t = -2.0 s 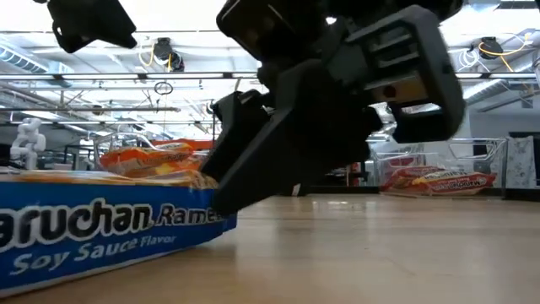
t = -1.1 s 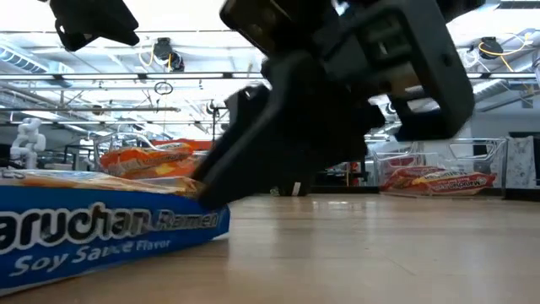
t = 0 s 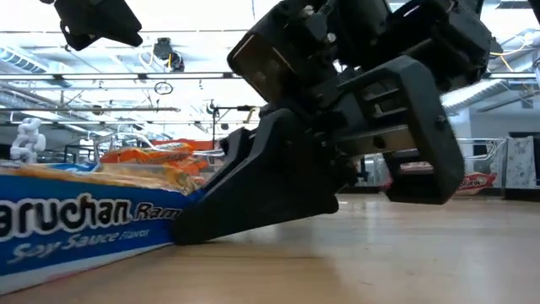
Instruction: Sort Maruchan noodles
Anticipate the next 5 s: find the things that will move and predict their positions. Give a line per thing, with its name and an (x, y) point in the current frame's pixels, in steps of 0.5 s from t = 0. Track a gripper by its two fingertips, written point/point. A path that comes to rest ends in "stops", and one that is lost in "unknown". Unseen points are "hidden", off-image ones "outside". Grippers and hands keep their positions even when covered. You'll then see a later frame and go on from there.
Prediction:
blue Maruchan soy sauce ramen packet: (80, 221) (72, 114) (214, 27) hidden hidden hidden hidden hidden hidden hidden hidden
robot's left gripper: (141, 42)/(139, 29) (142, 42)/(140, 29) (142, 42)/(141, 28) (144, 39)/(143, 25) (158, 48)/(158, 37) (178, 67)/(181, 59) (174, 65)/(177, 56) (168, 59)/(170, 49) (174, 64)/(176, 55) (165, 58)/(166, 47) (99, 62)/(92, 46)
robot's right gripper: (191, 279)/(188, 275) (204, 110)/(204, 110) outside outside outside outside outside outside outside outside outside

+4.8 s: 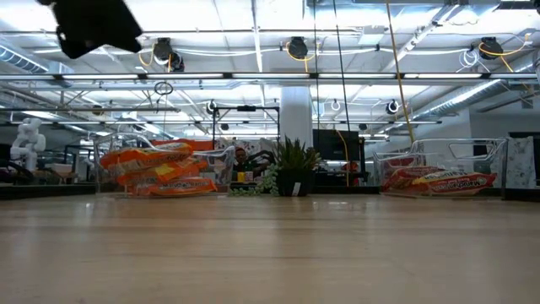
robot's left gripper: (141, 48)/(140, 33) (22, 104)/(7, 87) outside outside outside outside outside outside outside outside outside

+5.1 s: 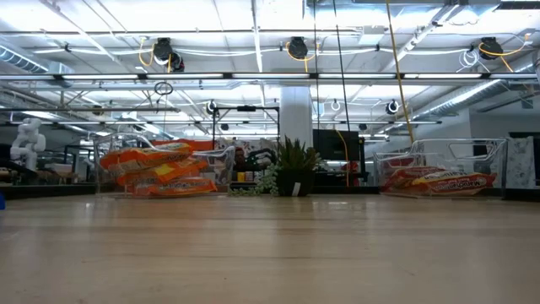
blue Maruchan soy sauce ramen packet: (2, 202) (0, 203) (7, 201) (35, 198) hidden hidden hidden hidden hidden hidden hidden
robot's left gripper: outside outside outside outside (19, 65)/(18, 64) outside outside outside outside outside outside

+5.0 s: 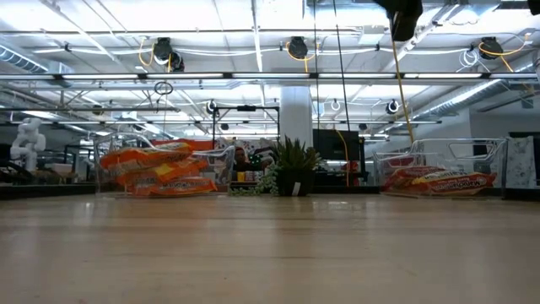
blue Maruchan soy sauce ramen packet: hidden hidden (331, 2) (326, 3) (343, 3) hidden hidden hidden hidden hidden hidden

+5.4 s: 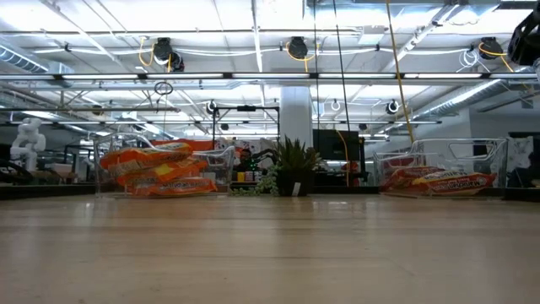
robot's left gripper: outside outside (170, 23)/(169, 22) (166, 28)/(166, 28) (166, 42)/(166, 42) (152, 59)/(152, 59) (134, 72)/(134, 72) (128, 78)/(128, 78) (135, 85)/(135, 85) stops
robot's right gripper: outside outside (463, 9)/(463, 9) (454, 48)/(454, 48) (452, 61)/(452, 61) (442, 76)/(442, 76) (428, 93)/(428, 93) (427, 94)/(427, 94) (427, 79)/(427, 79) (434, 80)/(434, 80) (420, 94)/(420, 94)

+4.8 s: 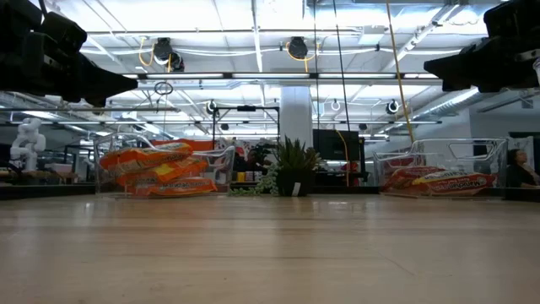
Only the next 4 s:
robot's left gripper: (136, 86)/(136, 86) (136, 86)/(136, 86) (136, 86)/(136, 86) (134, 85)/(134, 85) (130, 73)/(129, 73) (128, 73)/(128, 73) stops

